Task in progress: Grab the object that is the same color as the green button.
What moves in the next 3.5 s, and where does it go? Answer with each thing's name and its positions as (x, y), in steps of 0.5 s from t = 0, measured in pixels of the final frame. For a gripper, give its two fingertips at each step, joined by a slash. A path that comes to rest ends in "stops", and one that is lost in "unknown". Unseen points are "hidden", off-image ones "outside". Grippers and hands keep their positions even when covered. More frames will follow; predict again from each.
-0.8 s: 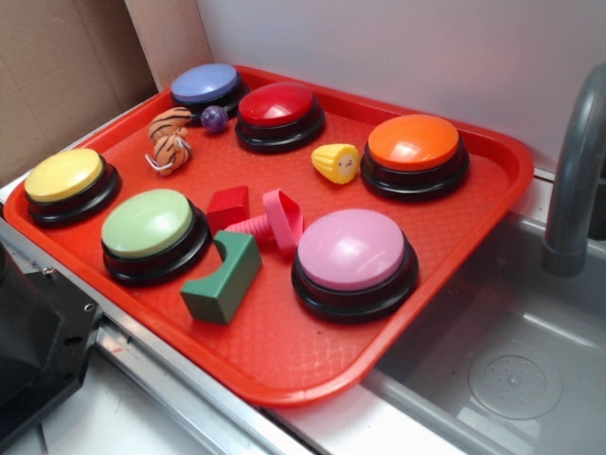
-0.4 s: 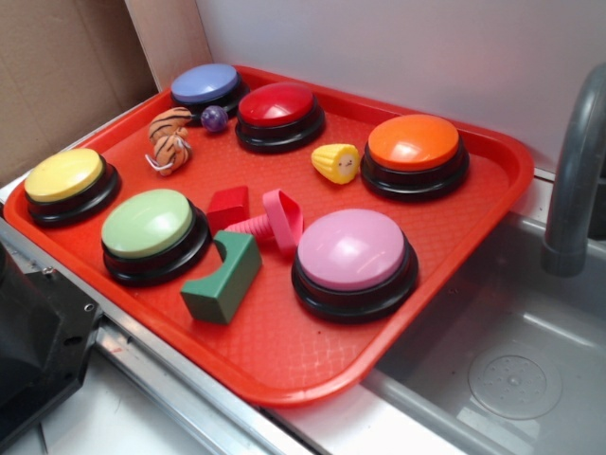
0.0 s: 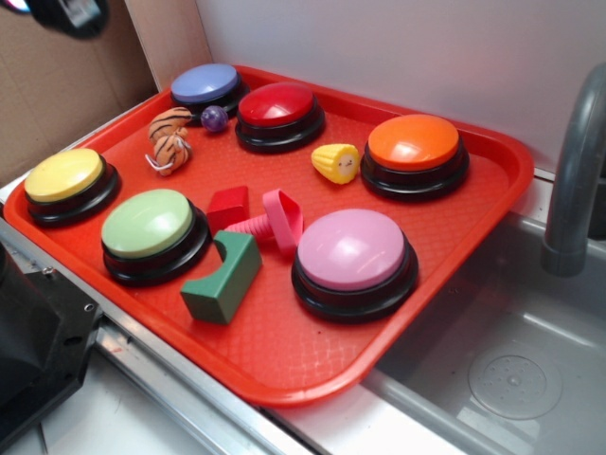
green arch block: (222, 278) (222, 278) (222, 278) (222, 278) (222, 279) (222, 280) (217, 285) (203, 243)
robot's right gripper: (43, 10)/(91, 25) (140, 105)/(193, 126) (194, 177)/(249, 207) (227, 247)/(280, 284) (222, 273)/(276, 312) (222, 289)/(276, 330) (233, 307)/(273, 336) (215, 268)/(253, 289)

